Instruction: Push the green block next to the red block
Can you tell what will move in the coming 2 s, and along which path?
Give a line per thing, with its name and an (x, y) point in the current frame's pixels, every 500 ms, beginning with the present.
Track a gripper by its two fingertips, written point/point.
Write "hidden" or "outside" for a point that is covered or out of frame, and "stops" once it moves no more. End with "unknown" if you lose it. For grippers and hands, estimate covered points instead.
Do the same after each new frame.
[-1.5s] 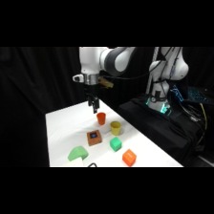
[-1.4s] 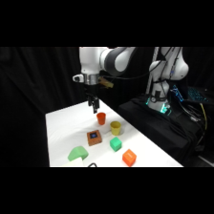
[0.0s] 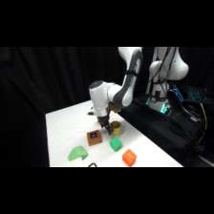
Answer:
green cube block: (116, 144) (117, 145) (123, 153) (127, 157) (122, 152)
orange-red cube block: (129, 157) (129, 157) (131, 160) (135, 164) (132, 159)
black robot gripper: (110, 134)/(102, 127) (114, 140)/(105, 132) (121, 147)/(110, 139) (125, 151)/(112, 141) (120, 146)/(108, 136)

